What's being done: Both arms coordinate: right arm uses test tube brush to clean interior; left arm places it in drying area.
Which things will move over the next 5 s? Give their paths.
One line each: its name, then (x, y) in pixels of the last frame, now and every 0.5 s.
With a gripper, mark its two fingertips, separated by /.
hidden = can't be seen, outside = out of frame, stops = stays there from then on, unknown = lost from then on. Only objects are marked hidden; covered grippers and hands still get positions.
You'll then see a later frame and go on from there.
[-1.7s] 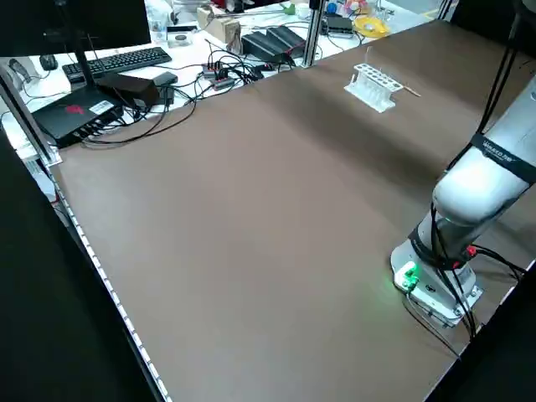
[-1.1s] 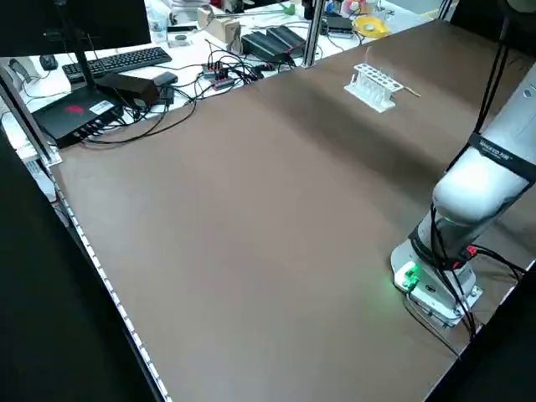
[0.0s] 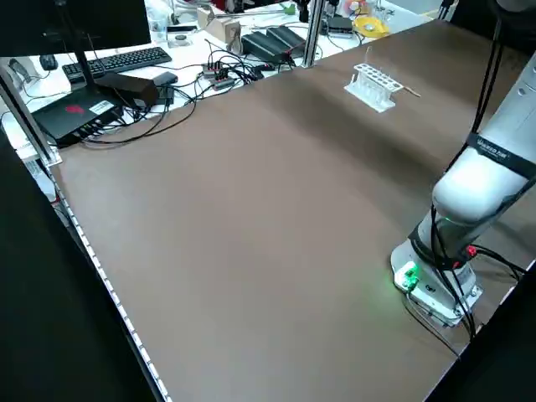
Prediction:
thin test tube brush: (403, 86) (403, 86) (403, 86) (403, 86) (403, 86) (403, 86) (403, 86) (403, 87) (404, 84) (406, 75) (408, 61)
right gripper: outside outside (411, 42)/(416, 35) (403, 53)/(409, 46) (390, 72)/(397, 65) (391, 79)/(398, 73) (392, 84)/(399, 79) (394, 83)/(398, 81) (395, 80)/(397, 79) (397, 72)/(399, 70) (399, 60)/(402, 58)

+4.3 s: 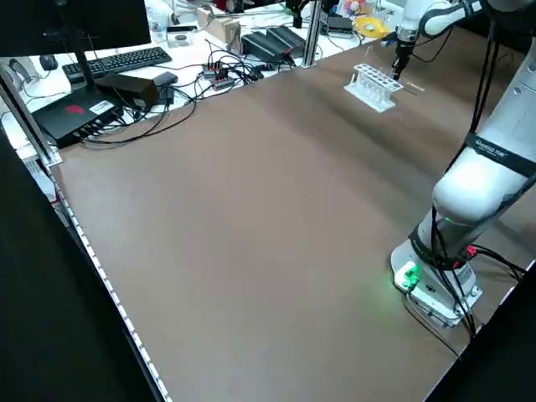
thin test tube brush: (405, 81) (407, 68) (409, 54) (408, 42) (399, 33) (390, 25) (382, 20) (381, 24) (380, 27) stops
right gripper: (395, 78)/(398, 76) (398, 66)/(400, 64) (401, 53)/(403, 52) (402, 41)/(404, 39) (395, 29)/(398, 28) (389, 17)/(392, 16) (385, 8)/(387, 7) (385, 10)/(388, 9) (385, 14)/(388, 13) stops

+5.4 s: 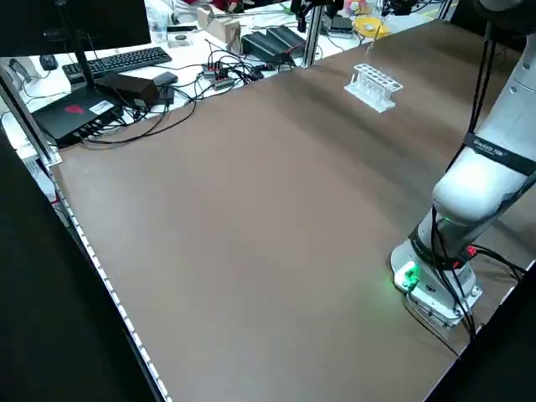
thin test tube brush: (378, 30) (377, 30) (377, 29) (377, 30) (377, 30) (377, 32) (375, 37) (374, 42) (372, 48) (372, 47) (374, 43)
right gripper: (383, 16)/(386, 15) (382, 15)/(386, 14) (382, 15)/(385, 14) (382, 15)/(385, 14) (381, 17)/(385, 16) (380, 20)/(384, 19) (379, 25)/(382, 24) (377, 31)/(380, 30) (375, 37)/(378, 36) (375, 37)/(379, 36) (377, 32)/(380, 31)

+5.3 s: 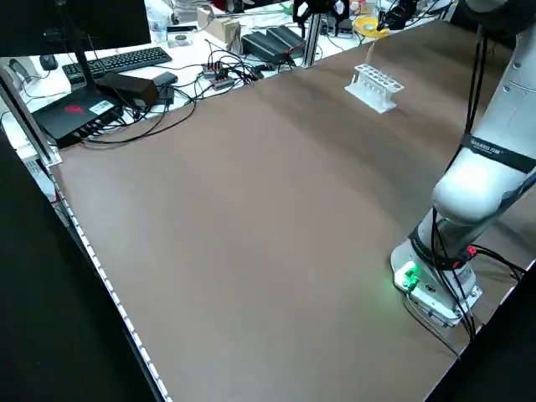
left gripper: (303, 39)/(337, 35) (314, 44)/(345, 41) (324, 50)/(353, 47) (335, 61)/(363, 58) (347, 73)/(373, 69) (353, 76)/(377, 72) (357, 78)/(381, 74) stops
right gripper: (378, 29)/(381, 28) (385, 20)/(389, 20) (393, 13)/(396, 12) (398, 14)/(402, 13) (404, 15)/(407, 14) (407, 28)/(410, 27) (402, 45)/(405, 44) (397, 62)/(400, 61) (395, 72)/(399, 71) (395, 78)/(399, 76) (403, 62)/(407, 60)

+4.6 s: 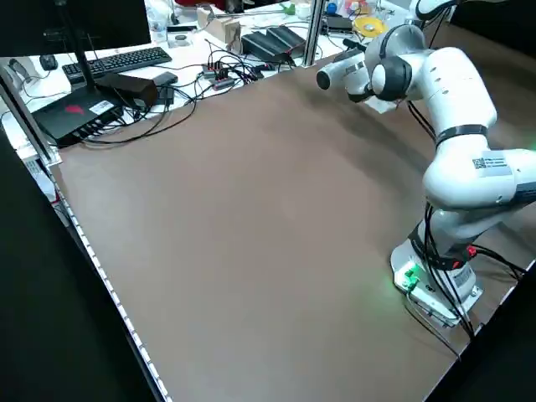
right gripper: (395, 79)/(399, 77) (405, 58)/(409, 55) (414, 38)/(420, 34) (423, 19)/(430, 13) outside outside outside outside outside outside outside

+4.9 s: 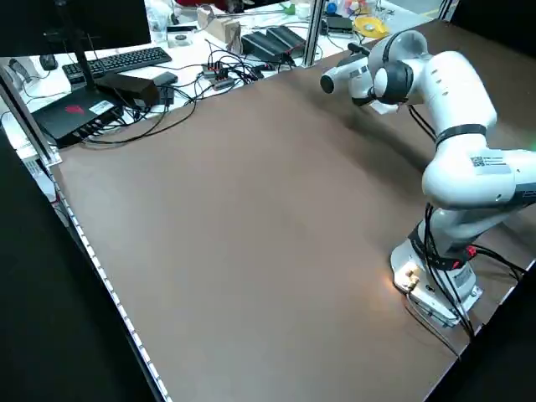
left gripper: (365, 79)/(384, 76) (365, 78)/(383, 75) (364, 77)/(383, 75) (363, 71)/(382, 68) (363, 65)/(382, 62) (362, 58)/(382, 55) (361, 50)/(381, 47) (360, 44)/(381, 40) (361, 44)/(382, 40) stops

